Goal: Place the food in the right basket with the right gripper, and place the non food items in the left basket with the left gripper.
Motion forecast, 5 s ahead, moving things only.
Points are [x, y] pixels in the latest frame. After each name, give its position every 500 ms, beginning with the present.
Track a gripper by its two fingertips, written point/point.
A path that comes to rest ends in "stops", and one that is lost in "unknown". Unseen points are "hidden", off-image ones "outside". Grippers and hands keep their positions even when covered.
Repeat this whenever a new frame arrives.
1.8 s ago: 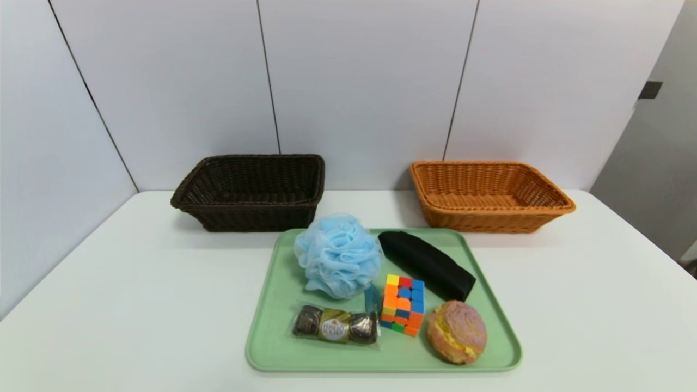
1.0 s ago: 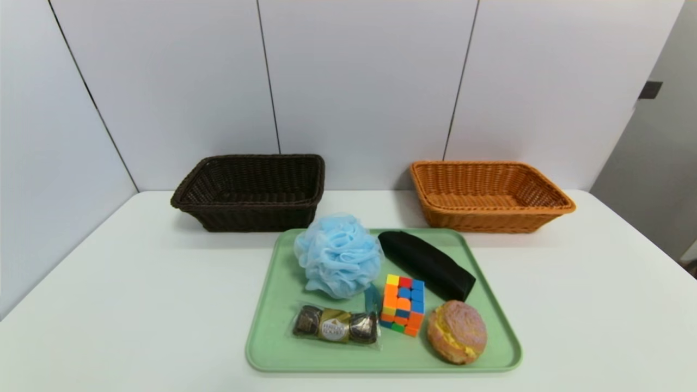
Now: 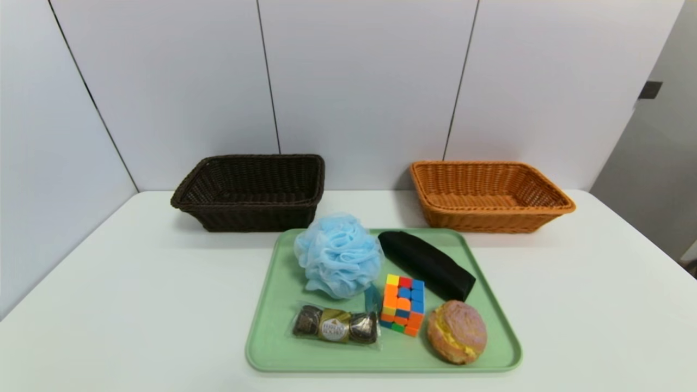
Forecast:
robot's left gripper: outside outside outside/[50, 283] [79, 220]/[148, 217] [172, 210]/[233, 209] [235, 216]/[294, 215] [278, 218]/[335, 221] [290, 224]/[345, 231] [306, 227]/[362, 234] [316, 244]/[369, 253] [321, 256]/[365, 265]
robot's right gripper: outside outside outside [623, 219]/[683, 207] [556, 229]/[599, 203] [536, 232]/[576, 202] [534, 247]/[574, 217] [537, 254]/[576, 222] [537, 255]/[576, 223] [537, 260]/[576, 227] [539, 262]/[577, 228]

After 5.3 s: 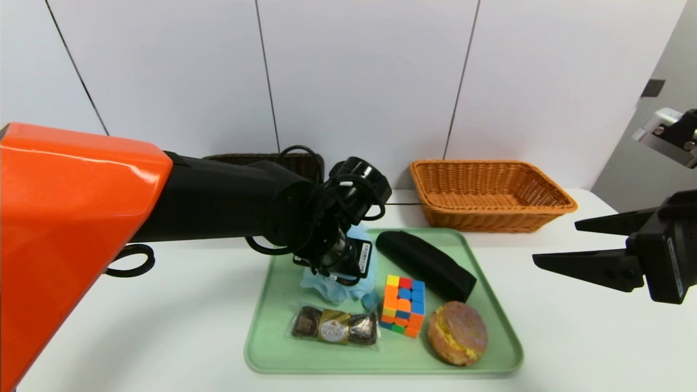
blue bath pouf: [339, 262] [327, 234] [302, 198] [265, 154] [232, 129] [234, 155] [234, 182] stops
robot's left gripper: [327, 258]/[355, 263] [332, 242]/[337, 243] [304, 214]/[310, 215] [253, 158]/[259, 159] [222, 136]/[227, 136] [230, 162]/[234, 162] [221, 169]/[248, 169] [197, 141]/[238, 140] [171, 120]/[225, 116] [194, 185]/[255, 182] [167, 198]/[233, 198]
robot's right gripper: [540, 261]/[578, 228] [536, 257]/[575, 225] [534, 258]/[573, 226] [535, 258]/[574, 226] [534, 259]/[573, 226] [533, 259]/[572, 227] [530, 260]/[569, 228] [531, 260]/[570, 228] [531, 259]/[570, 228] [511, 238]/[551, 209] [434, 246]/[467, 204]

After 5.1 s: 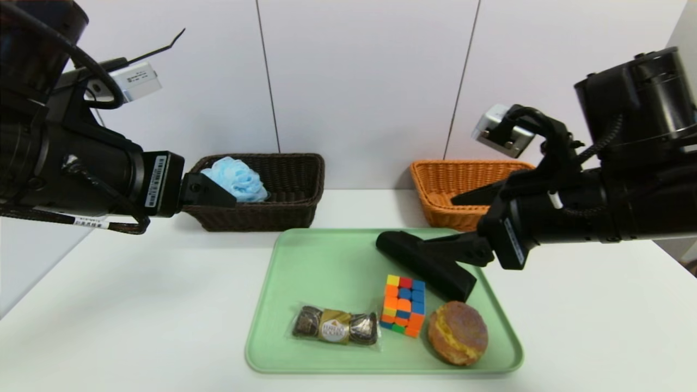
robot's left gripper: [163, 201]/[229, 201] [131, 217]/[201, 219] [116, 229]/[187, 232] [115, 229]/[187, 232] [118, 231]/[189, 234] [119, 234]/[190, 236] stops
robot's right gripper: [423, 247]/[454, 203] [348, 269]/[377, 217] [313, 307]/[342, 250] [324, 341]/[342, 279] [330, 355]/[345, 291] [333, 355]/[347, 291] [337, 357]/[348, 293] [336, 358]/[348, 295] [336, 346]/[351, 287] [332, 345]/[349, 288] [331, 352]/[348, 295]

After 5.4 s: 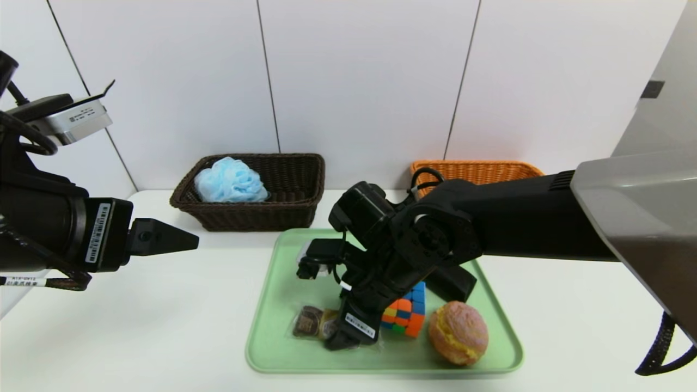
wrapped chocolate pack: [335, 326] [338, 316] [330, 290] [353, 212] [416, 160] [471, 148] [474, 161] [469, 183] [469, 194] stops
robot's right gripper: [334, 347]/[346, 302] [340, 324]/[342, 319] [332, 298]/[333, 293] [348, 218]/[350, 213] [417, 163]/[419, 159] [476, 156]/[477, 151] [481, 167]/[482, 162] [482, 183]/[482, 175] [480, 191]/[483, 163] [489, 176]/[502, 141] [503, 174]/[531, 150]

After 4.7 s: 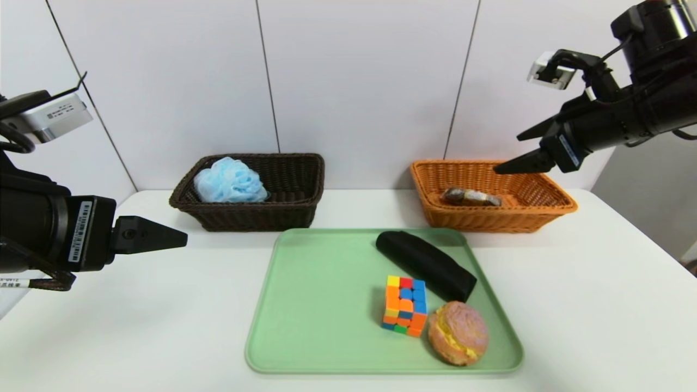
robot's left gripper: [110, 236]/[182, 236] [112, 240]/[184, 241] [140, 224]/[207, 226] [254, 187]/[310, 201] [329, 199]/[378, 230] [383, 219]/[427, 264] [407, 247]/[438, 309] [409, 266]/[432, 334] [410, 271]/[429, 337] [408, 275]/[426, 338] [408, 279]/[425, 339]
robot's right gripper: [501, 170]/[522, 140] [502, 194]/[530, 169] [496, 209]/[526, 185] [507, 219]/[538, 195] [525, 221]/[559, 201] [540, 231]/[576, 214] [553, 243]/[588, 222] [554, 249]/[589, 228] [554, 255]/[589, 233] [555, 260]/[590, 238] [561, 261]/[597, 239]

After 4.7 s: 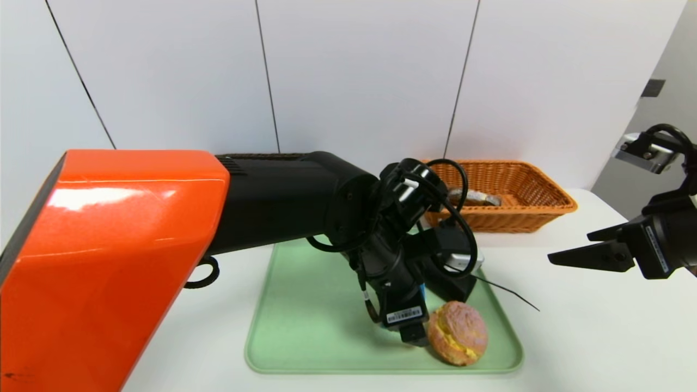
Rubik's cube: [405, 306] [405, 306] [406, 303] [408, 299] [388, 254] [318, 179] [292, 160] [288, 171] [285, 182] [285, 194] [284, 195]
robot's left gripper: [409, 276]/[427, 338] [408, 280]/[424, 341] [400, 278]/[415, 338] [402, 288]/[411, 322] [383, 242]/[394, 274] [313, 159]/[330, 181] [268, 149]/[289, 160] [274, 164]/[293, 173] [278, 180]/[297, 188] [272, 176]/[299, 188] [253, 120]/[290, 135]
robot's right gripper: [556, 260]/[592, 238] [562, 261]/[599, 240] [561, 260]/[598, 239] [561, 261]/[597, 239] [561, 260]/[597, 238] [561, 260]/[596, 238] [562, 265]/[597, 243] [561, 269]/[596, 248] stops

